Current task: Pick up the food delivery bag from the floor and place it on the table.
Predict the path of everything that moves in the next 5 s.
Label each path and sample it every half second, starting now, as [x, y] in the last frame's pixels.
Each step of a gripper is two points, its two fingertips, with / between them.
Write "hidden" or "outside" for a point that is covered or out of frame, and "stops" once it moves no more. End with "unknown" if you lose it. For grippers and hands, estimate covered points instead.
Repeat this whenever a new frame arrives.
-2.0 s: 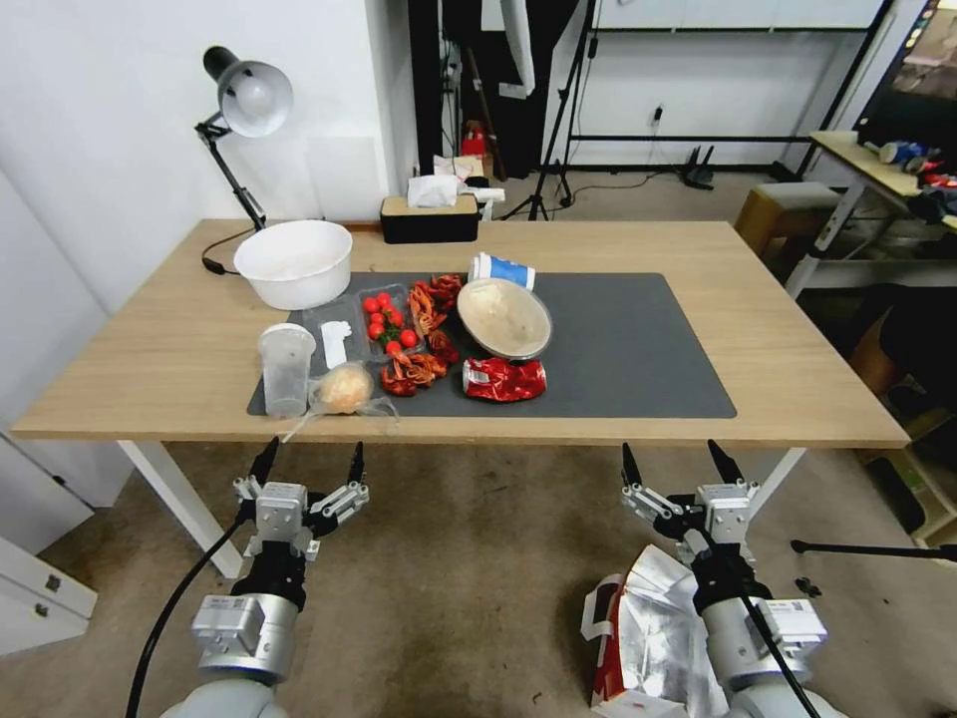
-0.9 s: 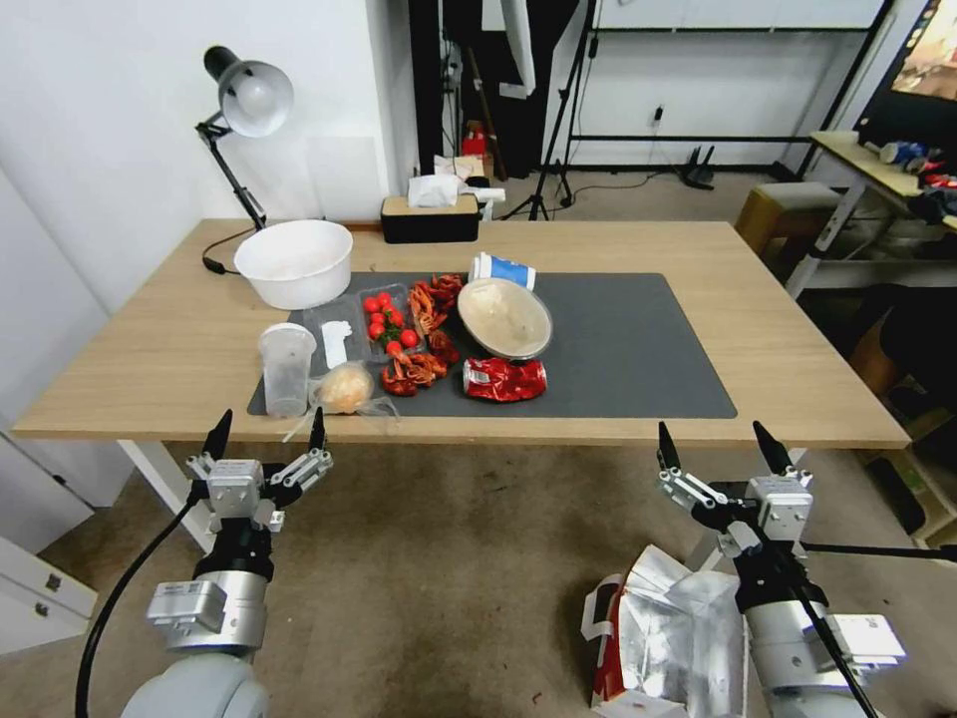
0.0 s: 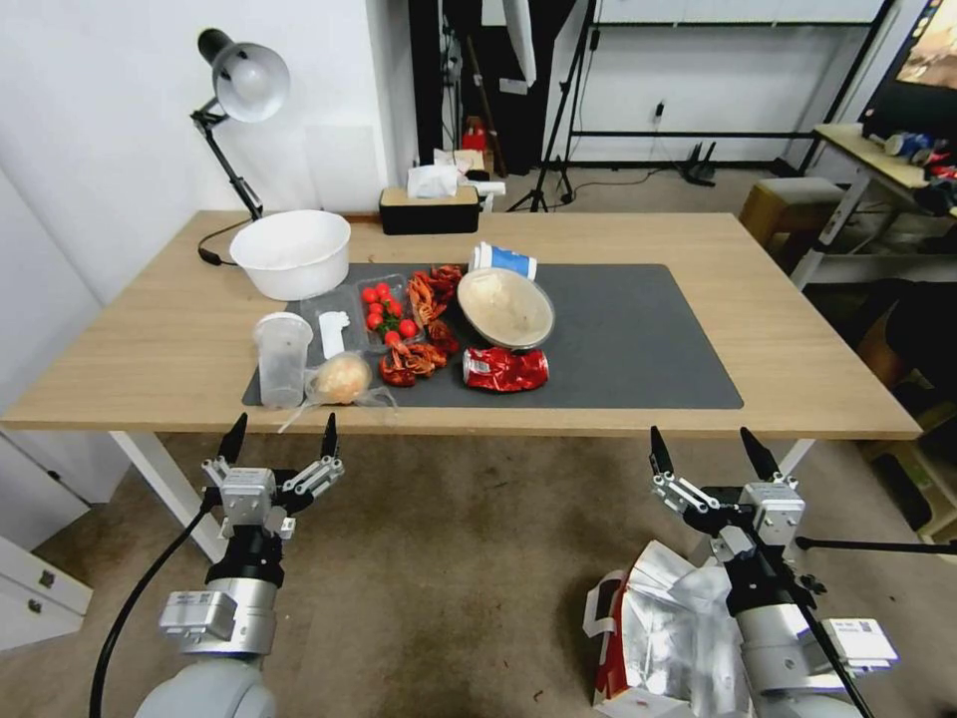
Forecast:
red and white food delivery bag: [673, 642] [676, 639] [680, 636] [682, 634] [686, 631] [690, 628] [694, 624] [698, 621] [703, 618] [708, 615] [715, 612]

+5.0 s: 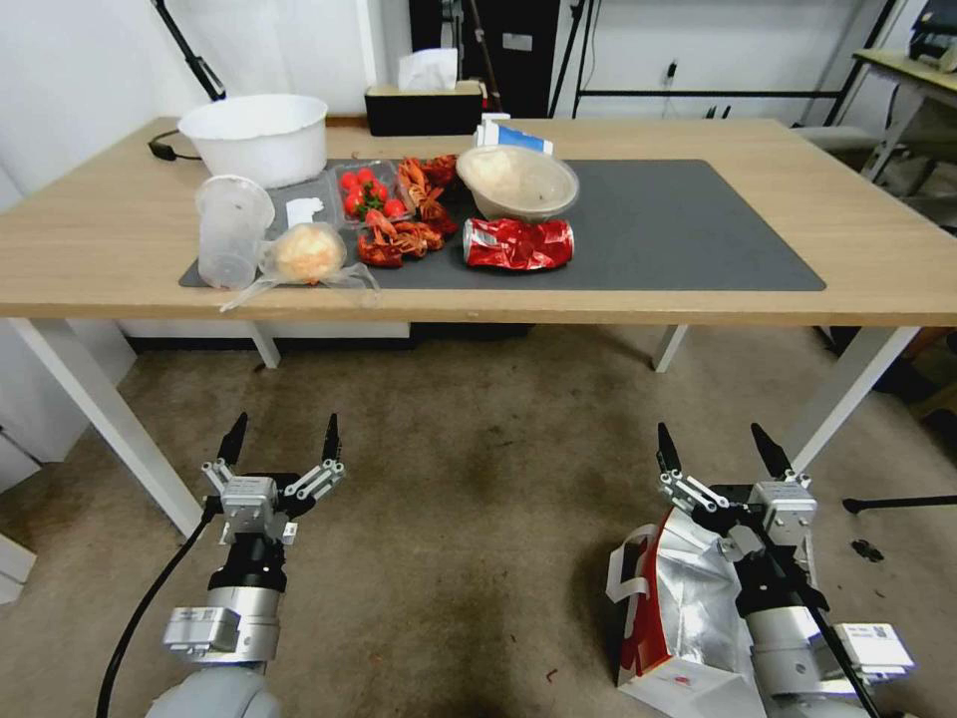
red and white food delivery bag: [715, 612] [721, 609] [727, 606] [733, 603] [741, 600] [750, 597] stops
robot's left gripper: [249, 414]/[336, 416] [248, 415]/[335, 416] [247, 414]/[335, 415] [252, 416]/[338, 417] [255, 419]/[340, 421] [258, 420]/[342, 422] [265, 422]/[348, 426] [263, 415]/[348, 420] [268, 419]/[351, 427] stops
robot's right gripper: [754, 425]/[664, 425] [751, 426]/[662, 426] [749, 428]/[660, 428] [746, 433]/[658, 432] [743, 434]/[656, 433] [743, 433]/[656, 432] [744, 434]/[657, 433] [765, 431]/[675, 429] [867, 458]/[767, 451] [922, 483]/[821, 475] [928, 497]/[831, 489]

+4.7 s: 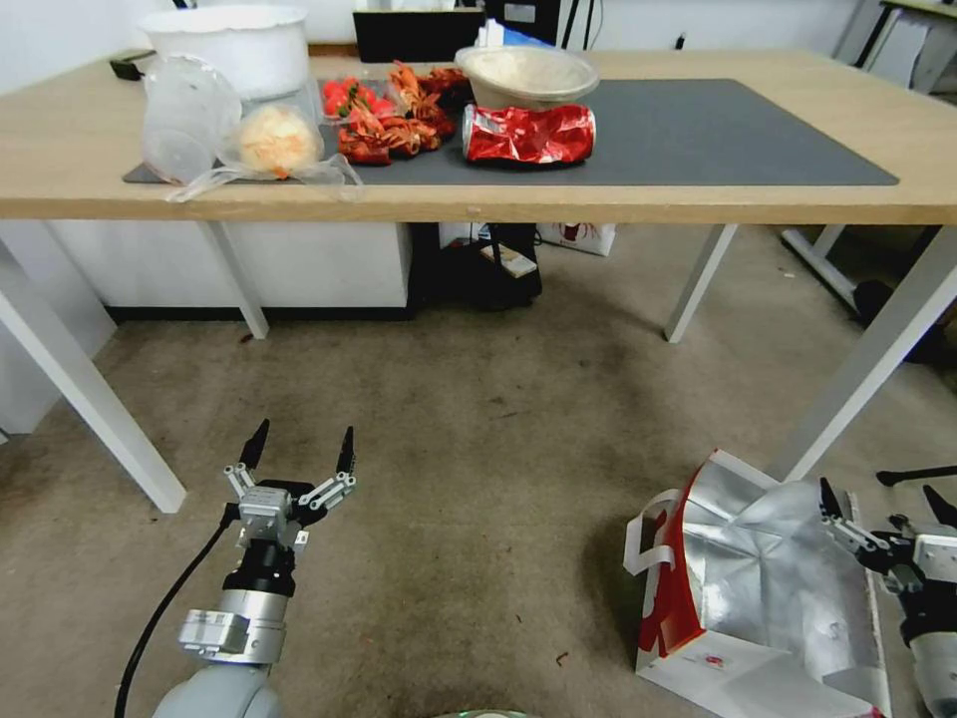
red and white food delivery bag: [757, 595] [757, 595] [757, 595] [757, 596] [758, 596] [756, 598] [748, 601] [717, 581] [677, 556] [662, 564] [661, 579]
robot's left gripper: [271, 421]/[352, 428] [268, 421]/[350, 428] [266, 423]/[348, 429] [264, 423]/[346, 428] [265, 422]/[346, 428] [267, 424]/[346, 430] [261, 417]/[343, 424] [252, 411]/[336, 417] stops
robot's right gripper: [927, 489]/[826, 481] [927, 502]/[832, 492] [911, 502]/[822, 493] [887, 507]/[820, 500] [849, 515]/[831, 513] [839, 517]/[838, 517] [796, 468]/[796, 468] [736, 419]/[736, 419] [674, 373]/[673, 373] [674, 390]/[674, 390] [676, 402]/[676, 402]

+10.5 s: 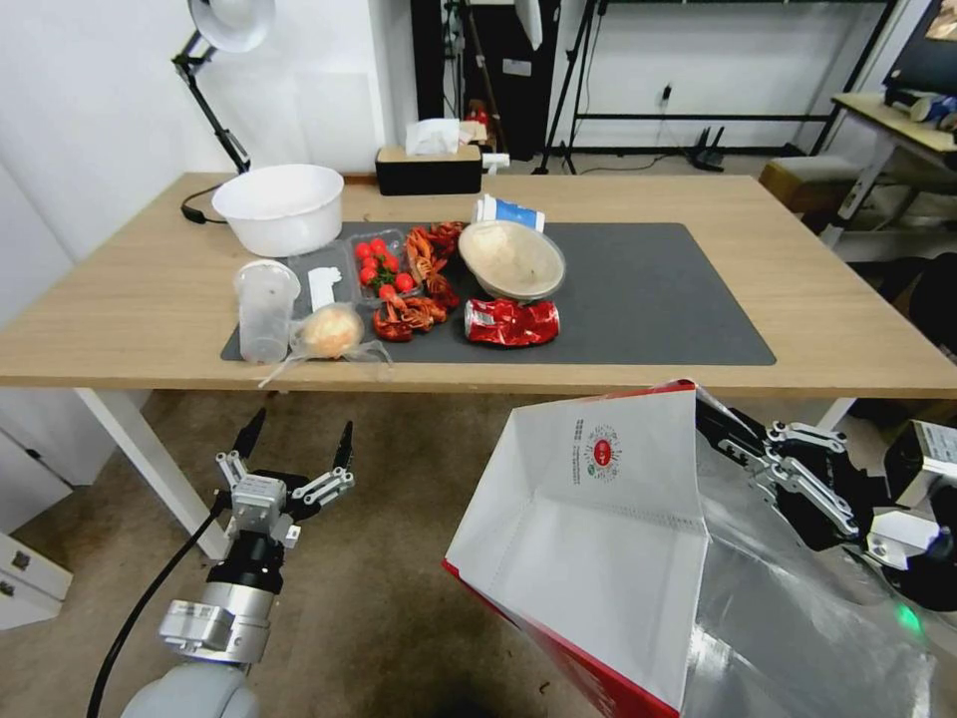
red and white food delivery bag: [670, 582] [668, 582] [667, 582] [668, 582] [669, 582] [670, 554] [669, 485] [668, 416] [691, 368] [713, 321] [736, 274]
robot's left gripper: [268, 409]/[351, 423] [268, 413]/[351, 426] [267, 414]/[350, 426] [264, 414]/[347, 426] [263, 413]/[346, 424] [262, 409]/[346, 420] [262, 412]/[345, 423] [264, 413]/[347, 424] [271, 419]/[354, 430] [281, 422]/[362, 435] [289, 423]/[370, 438]
robot's right gripper: [689, 407]/[689, 408] [687, 408]/[687, 408] [684, 409]/[684, 410] [684, 411]/[684, 412] [687, 410]/[687, 410] [689, 410]/[689, 410] [707, 346]/[707, 347] [746, 217]/[746, 217] [806, 95]/[806, 95] [875, 53]/[875, 53] [882, 86]/[882, 86]

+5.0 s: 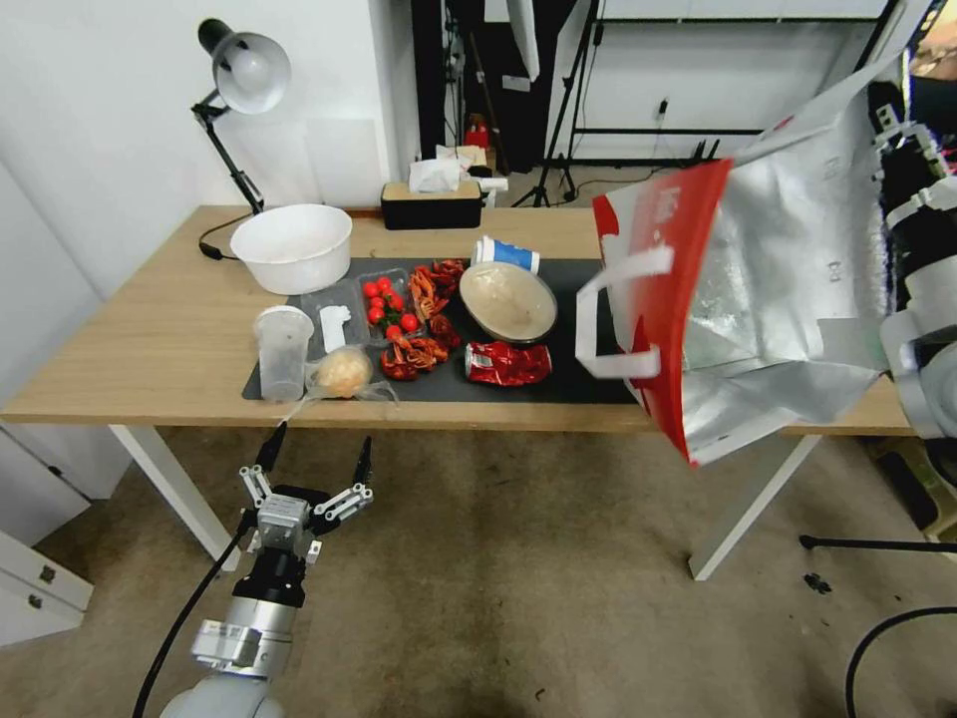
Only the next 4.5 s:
red and white food delivery bag: [736, 274] [737, 272] [738, 270] [730, 251] [692, 238] [683, 236] stops
robot's right gripper: [882, 86]/[882, 86] [878, 105]/[878, 105] [889, 129]/[889, 129] [880, 133]/[878, 131] [873, 139]/[845, 117] [878, 168]/[828, 138] [866, 190]/[792, 184] [816, 321]/[733, 321] [768, 403]/[692, 405] [747, 440]/[675, 441]

